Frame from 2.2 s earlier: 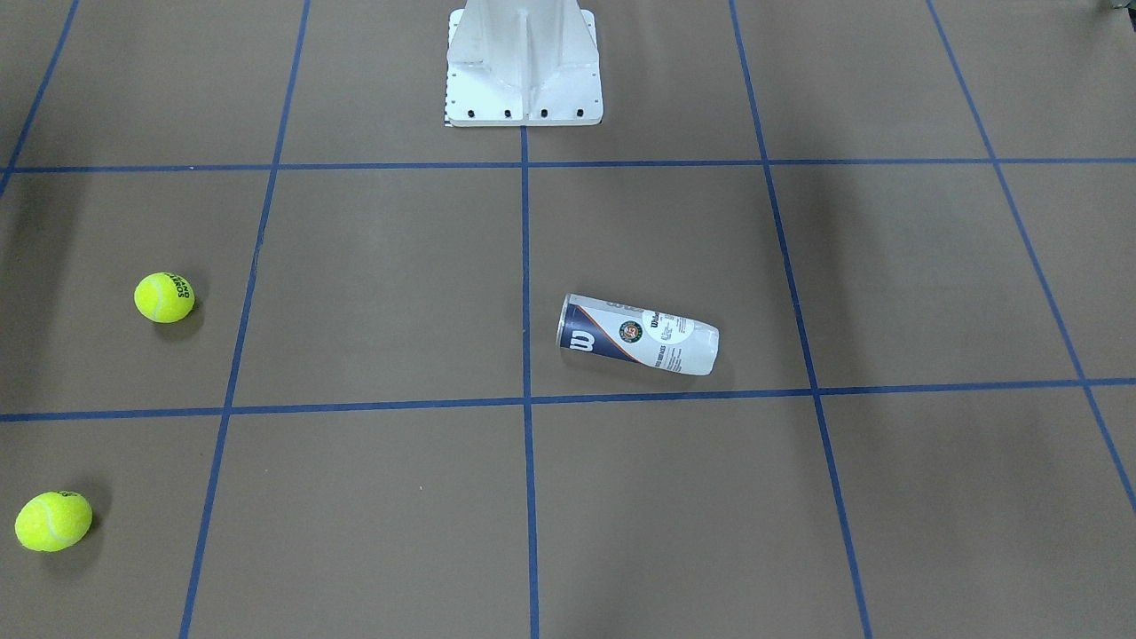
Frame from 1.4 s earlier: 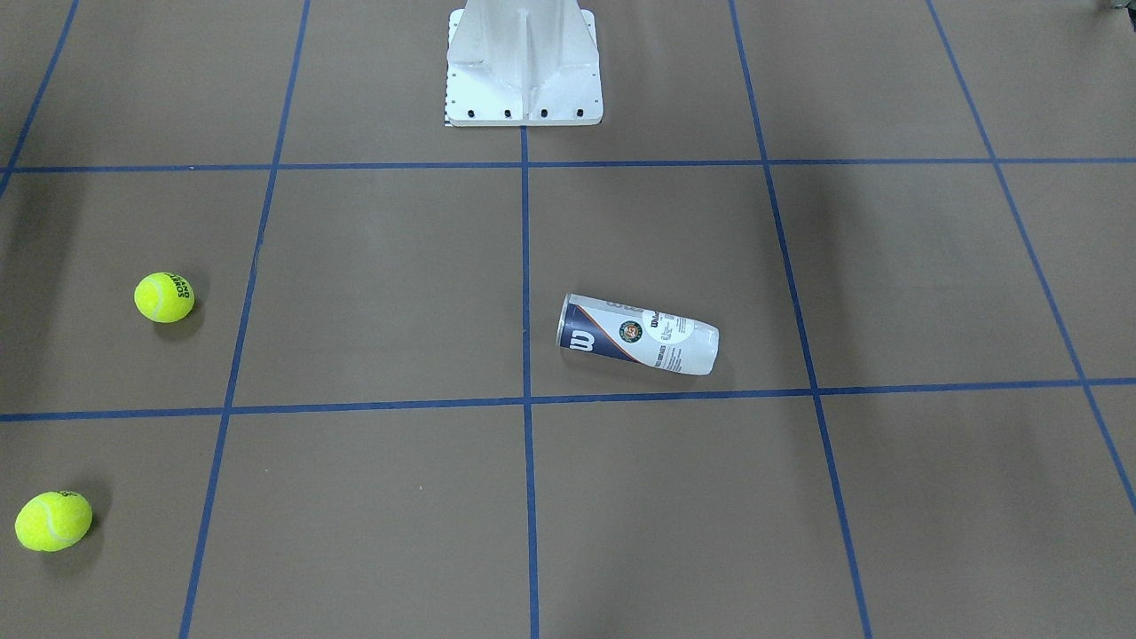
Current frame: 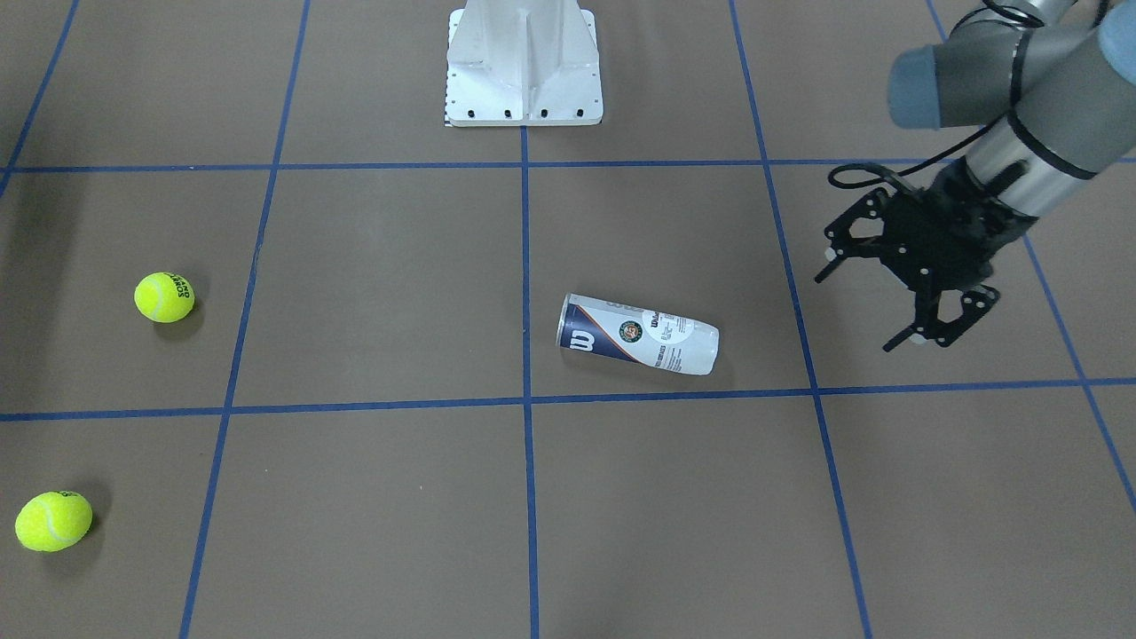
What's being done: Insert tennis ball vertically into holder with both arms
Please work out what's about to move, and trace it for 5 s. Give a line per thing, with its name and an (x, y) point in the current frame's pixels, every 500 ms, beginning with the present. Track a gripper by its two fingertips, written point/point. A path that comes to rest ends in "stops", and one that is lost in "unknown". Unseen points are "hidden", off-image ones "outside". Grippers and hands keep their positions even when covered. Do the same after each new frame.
robot's left gripper: (885, 343)/(823, 281) (730, 324)/(698, 256) (643, 329)/(640, 273) (591, 308)/(600, 259) (578, 301)/(587, 254) (570, 310)/(579, 262) (563, 325)/(571, 277) (565, 334)/(574, 287) (564, 341)/(573, 294) stops

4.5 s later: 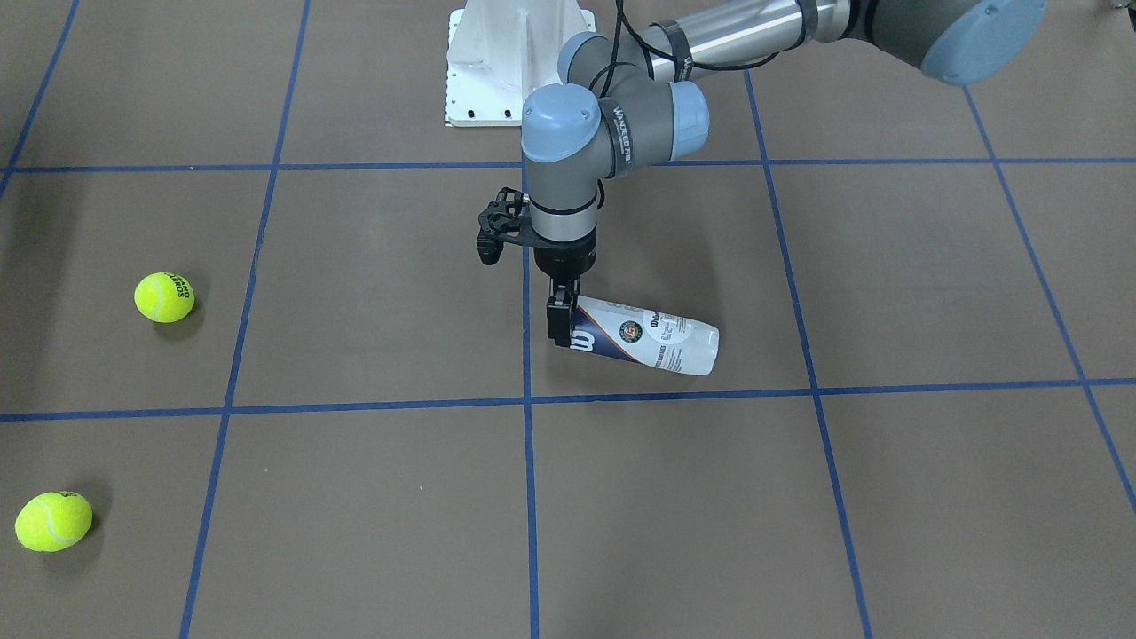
white and blue tennis ball can: (637, 335) (632, 336) (628, 337) (620, 333) (608, 323) (595, 313) (679, 294) (787, 272) (867, 260) (893, 277) (915, 292)
robot's left gripper: (563, 342)/(572, 295) (564, 342)/(572, 297) (560, 341)/(567, 300) (539, 338)/(546, 300) (501, 329)/(497, 292) (571, 305)/(535, 267) (687, 282)/(633, 236) (840, 253)/(783, 210) (937, 236)/(880, 198) (975, 257)/(917, 222) (975, 270)/(918, 236)

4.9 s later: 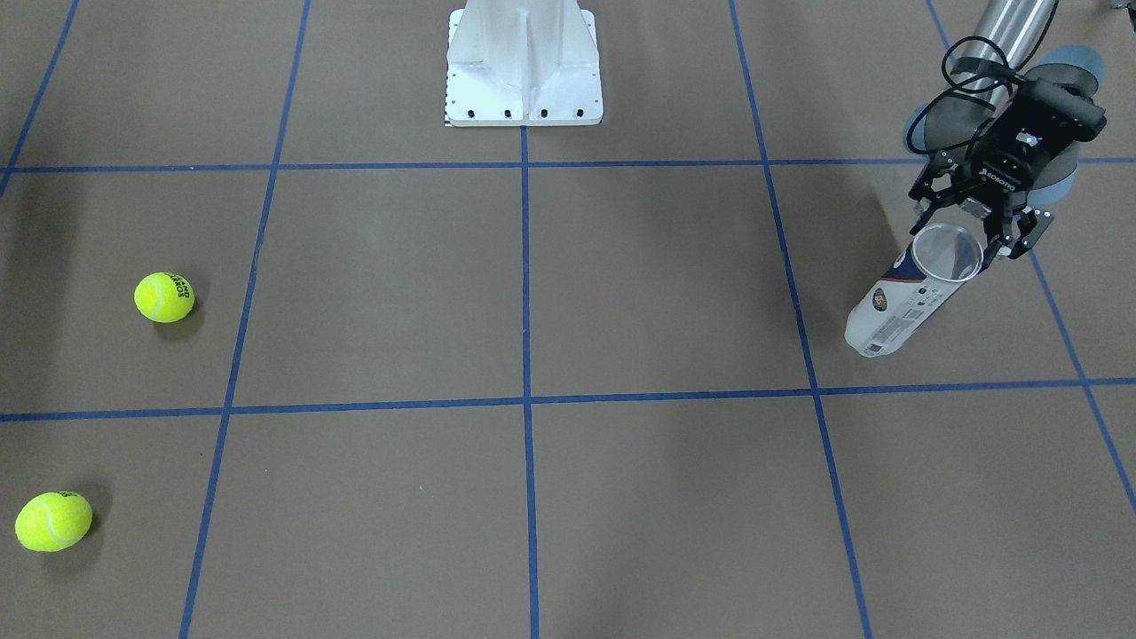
white and blue tennis ball can: (914, 291) (916, 297) (919, 303) (910, 309) (896, 314) (882, 318) (764, 342) (623, 369) (581, 364) (540, 358) (531, 361)
robot's left gripper: (974, 268)/(917, 234) (976, 279)/(919, 246) (974, 286)/(918, 253) (979, 290)/(921, 258) (980, 293)/(922, 261) (957, 299)/(900, 263) (858, 344)/(800, 301) (663, 366)/(607, 321) (587, 366)/(532, 324) (578, 360)/(522, 318) (582, 356)/(518, 306)

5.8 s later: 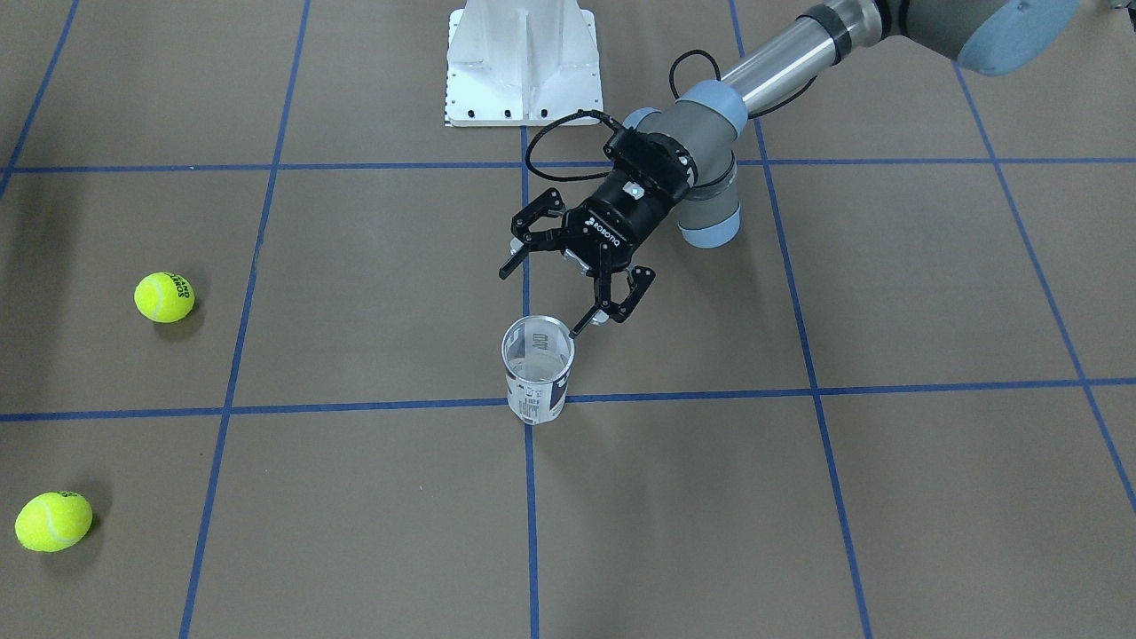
yellow tennis ball: (165, 296) (165, 296) (165, 296) (165, 296) (165, 296) (165, 296) (165, 296) (165, 300) (164, 305) (163, 311) (186, 319)
robot's left gripper: (571, 332)/(506, 277) (650, 318)/(579, 266) (723, 329)/(654, 288) (729, 337)/(662, 298) (731, 340)/(664, 302) (734, 344)/(668, 307) (740, 346)/(674, 310) (741, 348)/(675, 311) (739, 347)/(673, 311) (725, 350)/(661, 314) (657, 343)/(600, 305)
robot's right gripper: outside outside outside (77, 290)/(5, 300) (144, 289)/(78, 300) (172, 285)/(108, 296) (197, 283)/(135, 295) (210, 297)/(151, 309) (201, 304)/(156, 313) (195, 310)/(147, 322) (213, 329)/(163, 343)

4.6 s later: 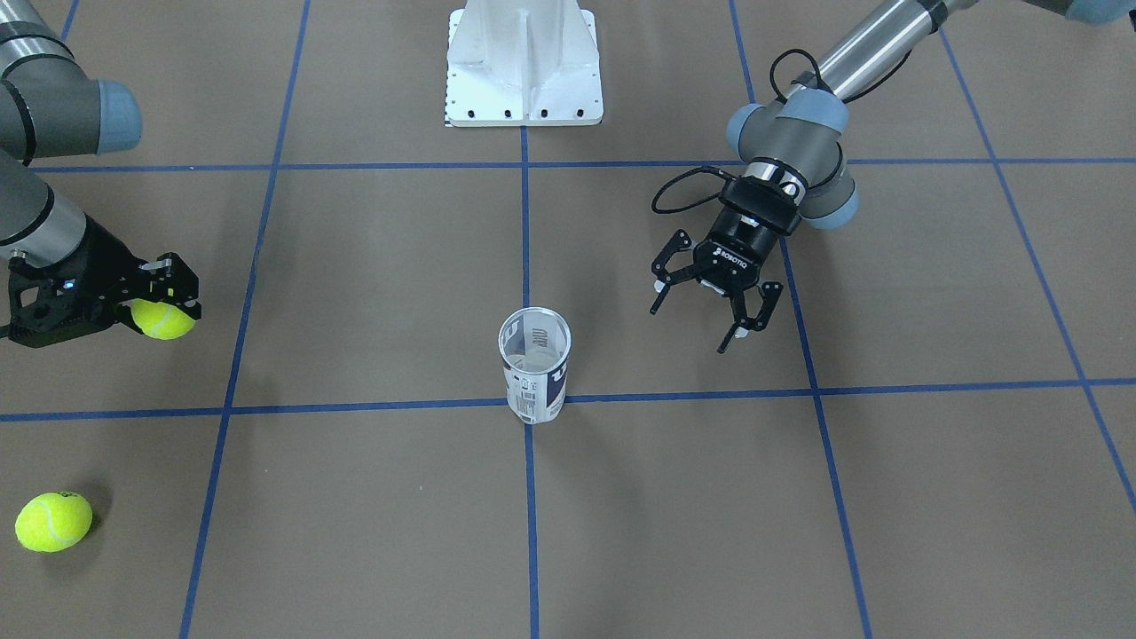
yellow tennis ball: (163, 312) (195, 321) (226, 330) (257, 337) (291, 332) (326, 327) (360, 321) (399, 315) (437, 315) (467, 320) (497, 325)
robot's left gripper: (715, 351)/(652, 315) (638, 341)/(581, 303) (598, 348)/(542, 309) (578, 360)/(523, 322) (578, 368)/(522, 331) (573, 379)/(515, 343) (581, 392)/(522, 358) (563, 392)/(504, 358) (556, 393)/(498, 358) stops
robot's right gripper: (197, 315)/(149, 328) (224, 333)/(173, 346) (263, 338)/(210, 352) (293, 340)/(239, 354) (321, 338)/(266, 352) (360, 332)/(304, 346) (398, 325)/(342, 341) (435, 321)/(377, 338) (491, 318)/(431, 334) (536, 321)/(476, 338) (544, 328)/(486, 343)

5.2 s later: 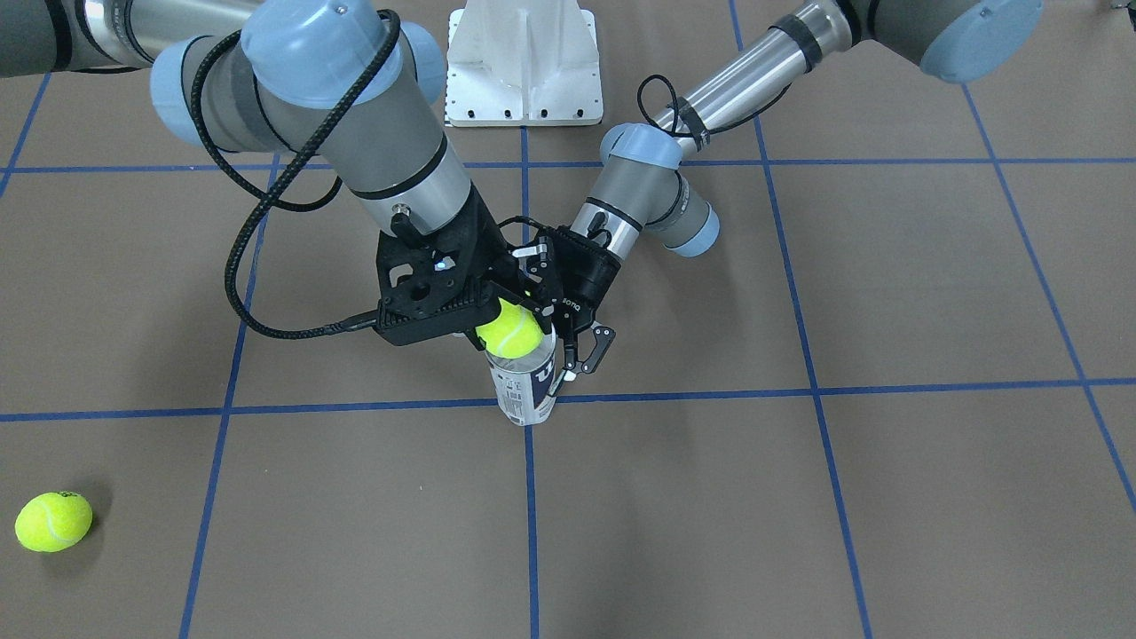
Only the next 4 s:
yellow tennis ball: (509, 327) (518, 335) (524, 344) (524, 357) (524, 370) (525, 379) (528, 383) stops
robot's right gripper: (544, 331)/(485, 346) (549, 329)/(492, 344) (559, 323)/(477, 343) (551, 329)/(469, 349) (447, 393)/(359, 412) (244, 486)/(144, 510) (74, 535)/outside (60, 523)/outside (99, 501)/(13, 535)

